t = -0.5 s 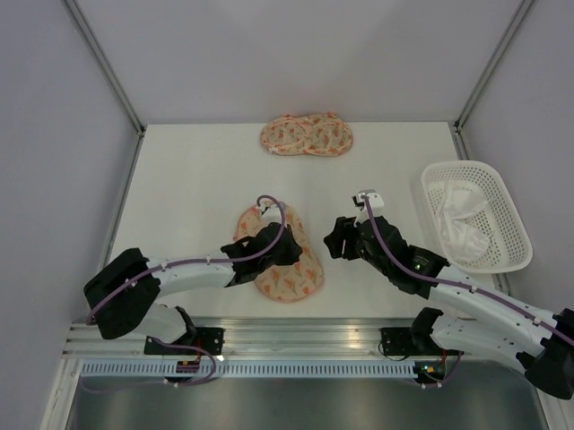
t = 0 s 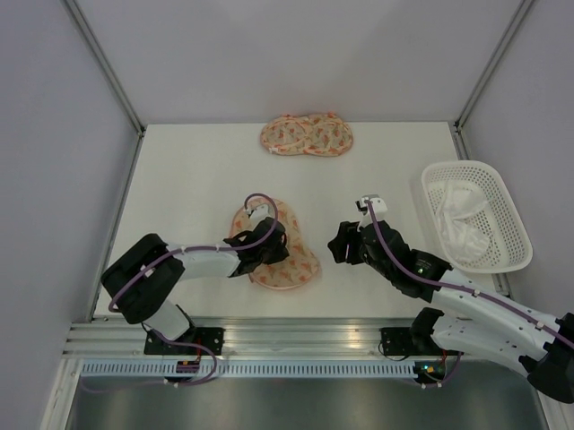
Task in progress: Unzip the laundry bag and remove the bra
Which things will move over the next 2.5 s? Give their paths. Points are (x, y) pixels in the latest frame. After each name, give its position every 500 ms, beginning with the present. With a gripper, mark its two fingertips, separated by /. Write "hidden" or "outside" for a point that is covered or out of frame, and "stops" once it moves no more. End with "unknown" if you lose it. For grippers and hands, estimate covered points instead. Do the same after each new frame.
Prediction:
peach patterned laundry bag: (274, 245) (220, 221) (191, 188) (182, 175) (174, 173) (161, 174)
robot's left gripper: (285, 251)/(285, 251) (231, 223)/(231, 223) (195, 188)/(195, 188) (178, 165)/(178, 165) (180, 162)/(187, 143) (268, 221)/(284, 212)
robot's right gripper: (329, 244)/(347, 241) (329, 247)/(347, 243) (331, 249)/(349, 245) (332, 253)/(351, 249) (327, 253)/(351, 247) (336, 243)/(363, 239)

